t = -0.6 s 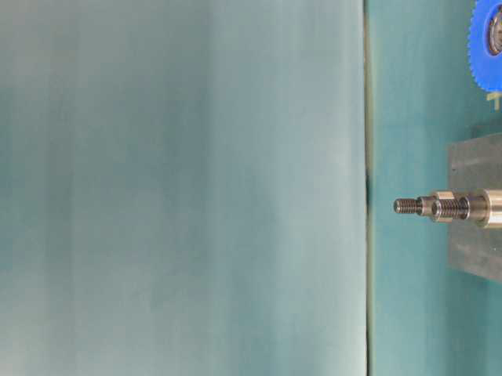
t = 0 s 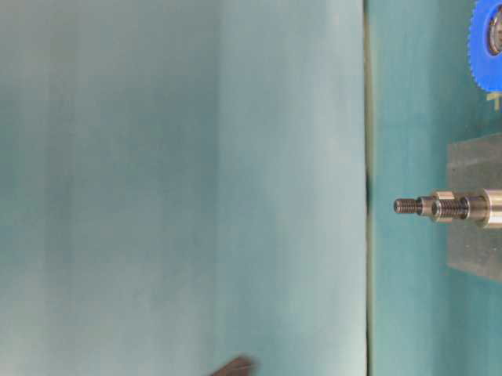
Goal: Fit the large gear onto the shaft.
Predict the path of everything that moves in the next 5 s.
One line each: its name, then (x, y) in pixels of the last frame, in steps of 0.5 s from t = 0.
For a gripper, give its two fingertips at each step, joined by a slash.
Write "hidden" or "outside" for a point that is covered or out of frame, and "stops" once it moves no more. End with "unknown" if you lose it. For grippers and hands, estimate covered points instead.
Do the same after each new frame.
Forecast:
large blue gear: (500, 36) (500, 36) (500, 36) (500, 36) (500, 36) (489, 43) (417, 129) (383, 196) (388, 205) (392, 205) (405, 206)
right gripper: outside outside (463, 20)/(460, 16) (493, 29)/(490, 25) (500, 30)/(499, 25) (486, 38)/(484, 32) (406, 127)/(403, 122) (373, 196)/(370, 190) (379, 204)/(376, 199) (382, 204)/(379, 198) (385, 205)/(378, 196)
left gripper: (256, 366)/(247, 359) (284, 359)/(275, 351) (312, 352)/(304, 342) (327, 350)/(318, 340) (340, 347)/(332, 337) (343, 347)/(335, 336) (347, 351)/(338, 340) (349, 354)/(340, 344) (350, 357)/(341, 345) stops

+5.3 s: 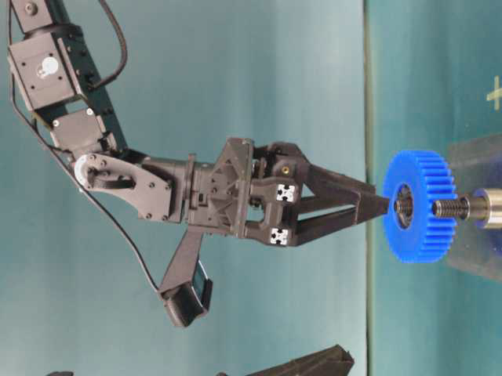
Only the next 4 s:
right gripper: (389, 206)/(376, 193) (345, 184)/(336, 173) (300, 123)/(298, 115) (256, 63)/(258, 56) outside outside outside outside outside

